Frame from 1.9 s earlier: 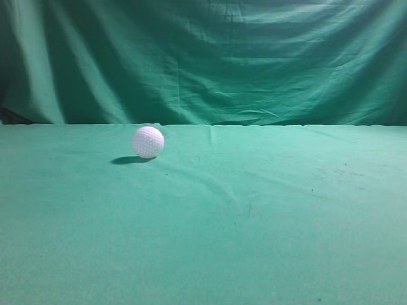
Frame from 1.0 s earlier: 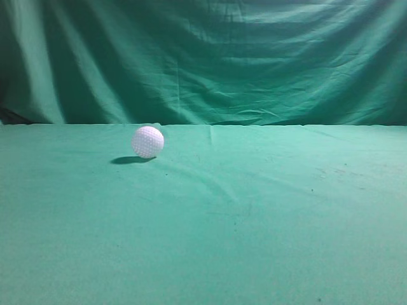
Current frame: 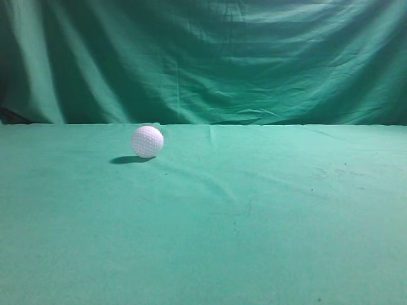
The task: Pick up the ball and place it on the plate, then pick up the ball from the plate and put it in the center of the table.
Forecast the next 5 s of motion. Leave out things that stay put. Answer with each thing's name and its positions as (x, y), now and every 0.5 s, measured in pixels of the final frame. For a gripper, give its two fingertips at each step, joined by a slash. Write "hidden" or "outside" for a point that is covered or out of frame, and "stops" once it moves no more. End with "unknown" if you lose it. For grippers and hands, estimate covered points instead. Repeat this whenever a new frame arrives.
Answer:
white dimpled ball: (148, 142) (148, 142) (148, 142) (148, 142) (148, 142) (148, 142) (145, 141) (139, 129) (129, 102) hidden hidden
left gripper: outside outside outside (111, 74)/(121, 69) (116, 104)/(151, 95) (120, 137)/(166, 129) (125, 149)/(161, 145) (125, 142)/(154, 137) (116, 115)/(146, 109) outside outside

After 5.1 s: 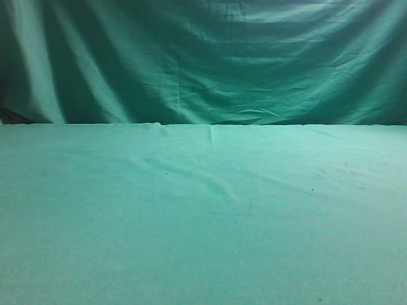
white dimpled ball: hidden hidden hidden hidden (81, 181) (259, 211) hidden hidden hidden hidden hidden

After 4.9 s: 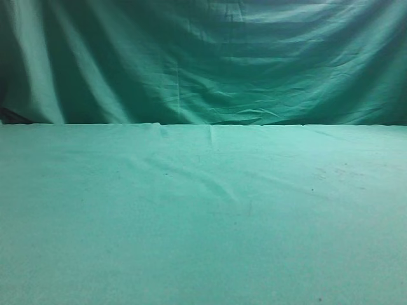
white dimpled ball: hidden hidden hidden hidden hidden (269, 26) (217, 101) (191, 137) (188, 142) stops
right gripper: outside outside outside outside outside (240, 33)/(286, 34) (194, 108)/(230, 107) (171, 144)/(203, 142) (150, 121)/(205, 119) outside outside

